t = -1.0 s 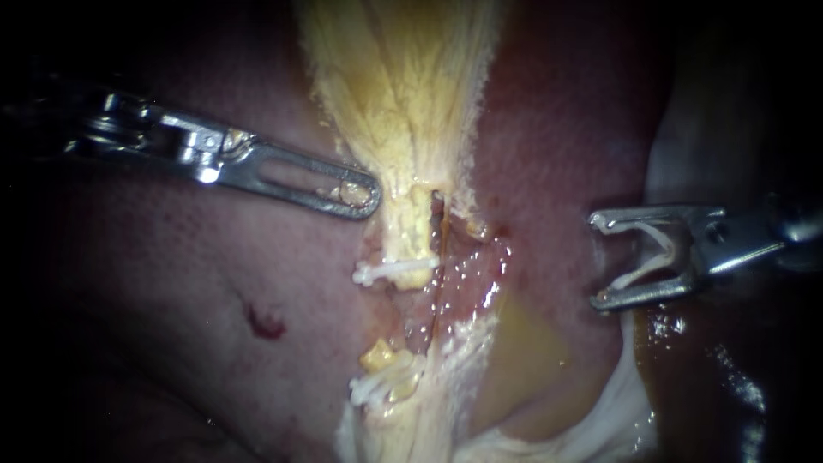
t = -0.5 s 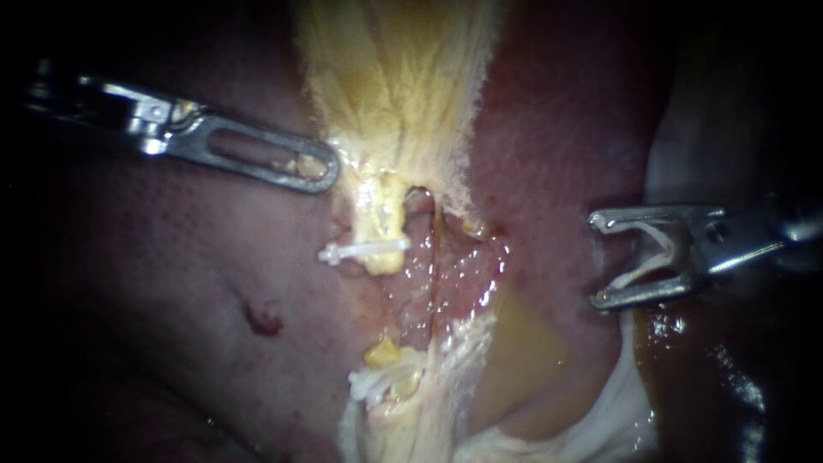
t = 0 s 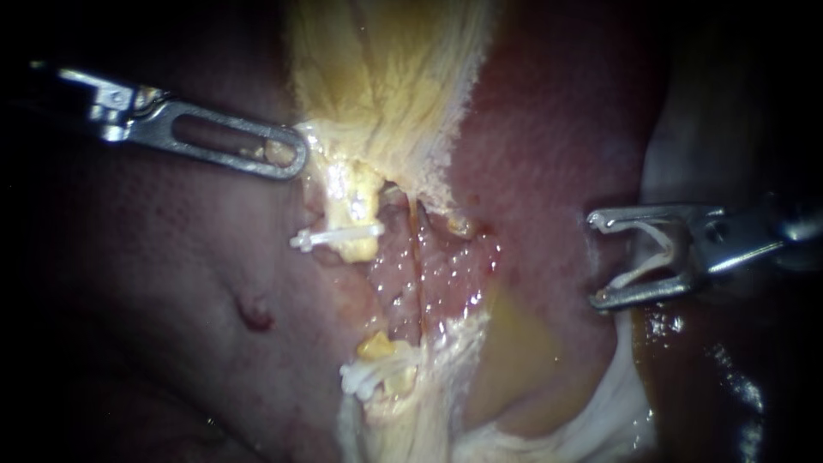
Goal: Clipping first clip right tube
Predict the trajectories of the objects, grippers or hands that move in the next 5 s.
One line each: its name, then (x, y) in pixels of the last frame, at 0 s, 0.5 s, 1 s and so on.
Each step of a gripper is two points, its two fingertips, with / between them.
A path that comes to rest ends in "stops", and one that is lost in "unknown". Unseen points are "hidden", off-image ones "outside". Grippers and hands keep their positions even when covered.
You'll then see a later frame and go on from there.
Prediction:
white surgical clip: (635, 257) (616, 266) (552, 292) (492, 313) (465, 321) (448, 327) (431, 332) (429, 355) (429, 364) (428, 361) (427, 356)
right gripper: (590, 220)/(592, 302) (570, 229)/(572, 313) (507, 260)/(509, 341) (452, 283)/(451, 357) (423, 295)/(425, 364) (405, 301)/(409, 368) (386, 307)/(393, 373) (380, 334)/(393, 401) (378, 345)/(393, 412) (376, 341)/(393, 407) (374, 336)/(391, 400)

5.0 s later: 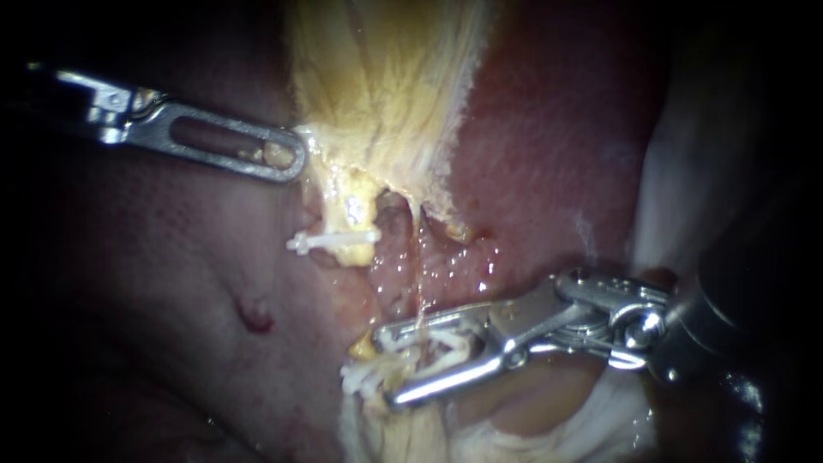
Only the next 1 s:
right gripper: (374, 336)/(391, 400) (379, 340)/(387, 382) (375, 343)/(379, 359)

